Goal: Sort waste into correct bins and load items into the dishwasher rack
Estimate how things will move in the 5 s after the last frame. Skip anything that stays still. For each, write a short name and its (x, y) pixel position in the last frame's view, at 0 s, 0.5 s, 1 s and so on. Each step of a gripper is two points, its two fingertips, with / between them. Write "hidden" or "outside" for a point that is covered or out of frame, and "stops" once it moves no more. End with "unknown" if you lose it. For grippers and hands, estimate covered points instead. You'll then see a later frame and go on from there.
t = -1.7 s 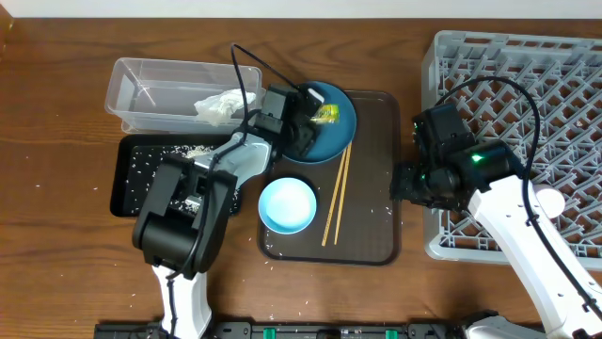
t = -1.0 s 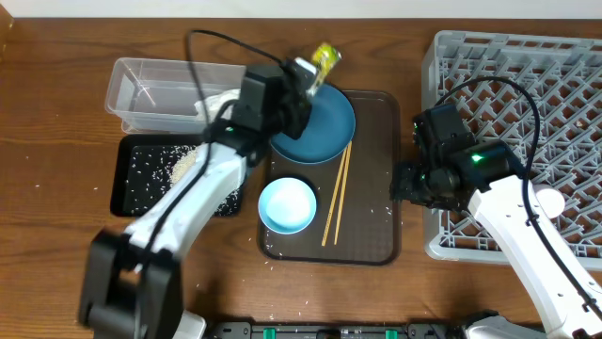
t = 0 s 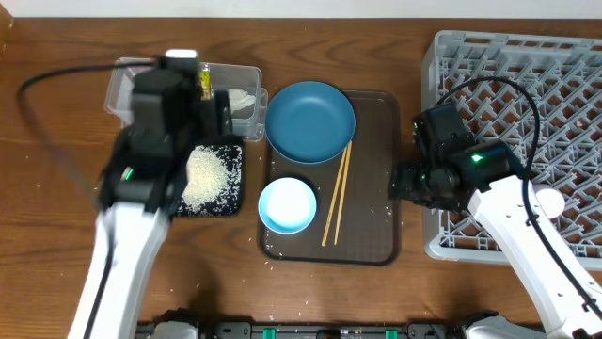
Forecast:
dark blue plate: (309, 122) (309, 122) (309, 122) (309, 122) (309, 122) (309, 122) (309, 122) (309, 122) (309, 122) (309, 122) (335, 122)
robot's left gripper: (170, 94)/(221, 94) (144, 139)/(202, 140) (145, 139)/(202, 140) (139, 165)/(198, 166) (160, 190)/(211, 190) (176, 196)/(222, 196) stops
robot's right gripper: (388, 188)/(425, 195) (382, 187)/(430, 196) (382, 187)/(430, 196) (382, 187)/(430, 196) (382, 187)/(430, 196) (383, 188)/(430, 196) (382, 188)/(430, 196) (351, 156)/(386, 165) (318, 145)/(358, 151) (337, 130)/(354, 135) (368, 135)/(368, 135)

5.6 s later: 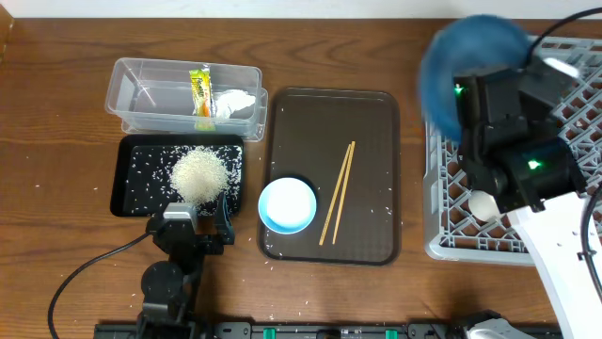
dark blue plate: (476, 78) hidden (583, 122) (568, 124) (542, 126) (517, 129) (512, 129) stops
light blue bowl: (287, 205) (287, 205) (287, 205) (287, 205) (287, 205) (287, 205) (288, 205) (290, 205) (306, 196) (376, 156) hidden
robot's right gripper: (547, 108)/(547, 108) outside outside (570, 91)/(574, 89) (547, 84)/(579, 74) (453, 85)/(498, 74) (299, 170)/(329, 163) (301, 200)/(318, 196) (319, 198)/(319, 198) (393, 152)/(393, 152) (588, 141)/(588, 141)

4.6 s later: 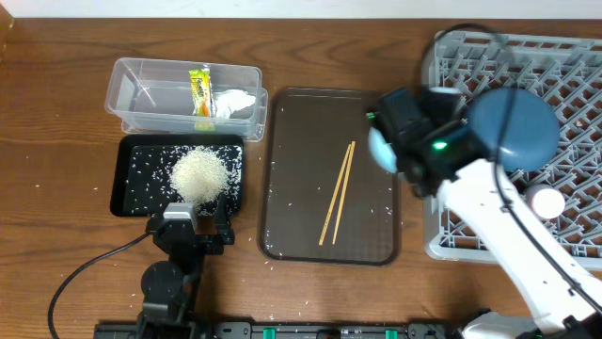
light blue bowl: (395, 145) hidden hidden hidden (587, 121) (586, 129) (582, 135) (578, 139) (574, 143) stops
wooden chopstick: (335, 195) (335, 195) (335, 195) (335, 195) (335, 195) (335, 195) (335, 195) (335, 195) (335, 195) (335, 195) (319, 192)
robot's right gripper: (443, 144)/(443, 144) outside outside outside outside outside outside (565, 97)/(591, 86) (480, 69)/(512, 50) (340, 155)/(363, 152) (339, 193)/(347, 194)

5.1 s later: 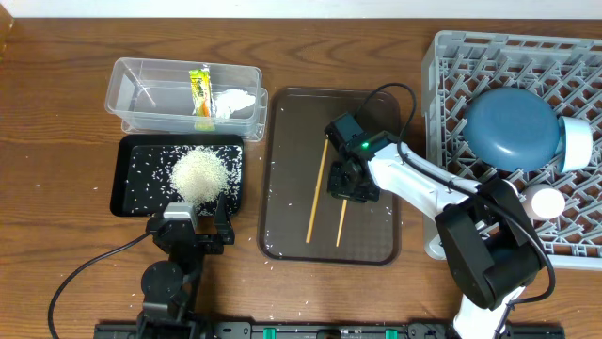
wooden chopstick: (345, 195) (379, 164) (415, 135) (454, 127) (447, 146) stops
wooden chopstick: (317, 191) (308, 190) (301, 188) (299, 188) (299, 188) (299, 188) (335, 182) (443, 127) (451, 137) (447, 143) (447, 143)
robot's right gripper: (340, 193)/(348, 194) (353, 190)/(353, 190) (428, 135)/(428, 135) (452, 125)/(453, 125) (360, 148)/(380, 145) (292, 182)/(312, 181) (331, 181)/(331, 181) (457, 110)/(457, 110) (453, 117)/(464, 118) (412, 134)/(462, 125) (412, 199)/(466, 173)

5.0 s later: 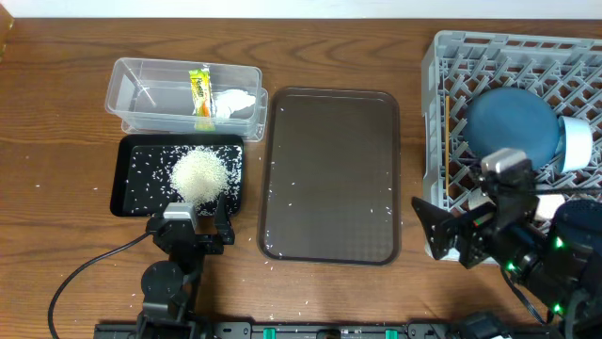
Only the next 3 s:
robot's right gripper: (415, 200)/(469, 174) (463, 164)/(528, 157) (460, 186)/(518, 186) (445, 192)/(496, 192) stops

